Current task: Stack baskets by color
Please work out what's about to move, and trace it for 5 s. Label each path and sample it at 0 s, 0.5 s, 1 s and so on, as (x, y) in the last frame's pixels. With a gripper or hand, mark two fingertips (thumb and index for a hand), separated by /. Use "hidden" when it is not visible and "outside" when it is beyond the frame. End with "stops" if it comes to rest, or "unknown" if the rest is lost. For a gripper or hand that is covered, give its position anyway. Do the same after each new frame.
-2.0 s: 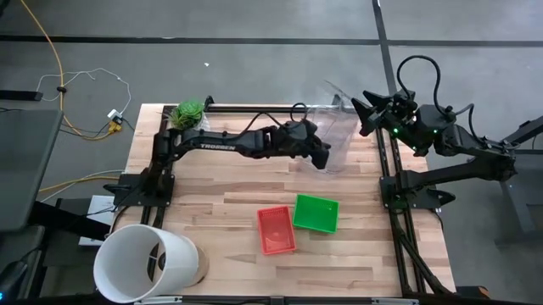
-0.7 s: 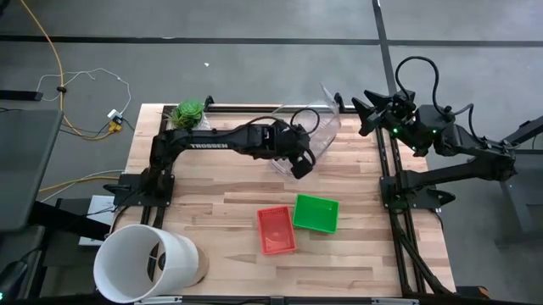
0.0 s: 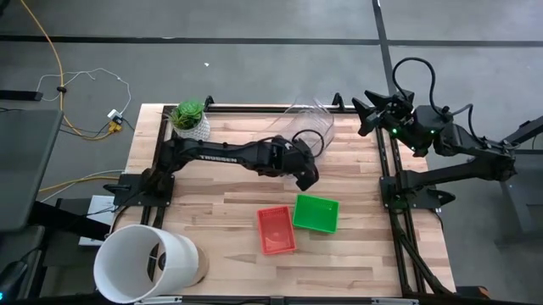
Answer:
robot's left gripper: (303, 159)/(303, 159) (295, 161)/(295, 161) (293, 160)/(293, 160) (293, 155)/(297, 161) (289, 141)/(295, 150) (270, 108)/(276, 119) (240, 127)/(242, 138) (212, 156)/(210, 164) (201, 166)/(201, 166) (210, 175)/(210, 175) (214, 173)/(214, 173)
robot's right gripper: (353, 98)/(364, 92) (352, 100)/(364, 93) (352, 100)/(364, 93) (352, 100)/(364, 93) (351, 101)/(363, 94) (345, 113)/(355, 103) (345, 113)/(354, 104) (342, 119)/(351, 108) (340, 123)/(347, 113) (340, 127)/(347, 117) (341, 139)/(348, 129)

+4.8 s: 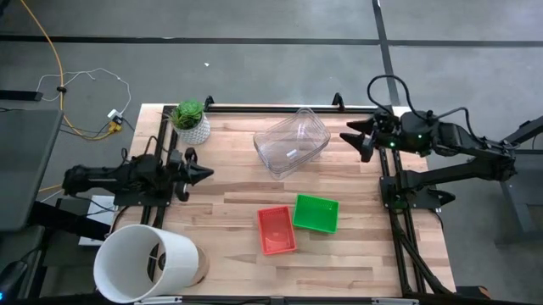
robot's right gripper: (340, 134)/(346, 124) (349, 145)/(354, 135) (361, 154)/(361, 153) (343, 170)/(343, 170) (338, 178)/(338, 178) (336, 181)/(336, 181) (336, 181)/(336, 181) (344, 169)/(344, 169) stops

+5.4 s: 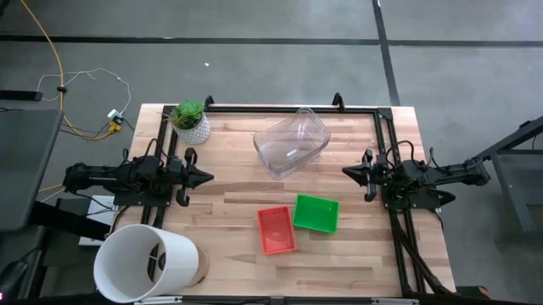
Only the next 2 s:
human hand: outside (0, 290)/(4, 279) (1, 274)/(10, 268) (2, 265)/(17, 261) (3, 265)/(19, 262)

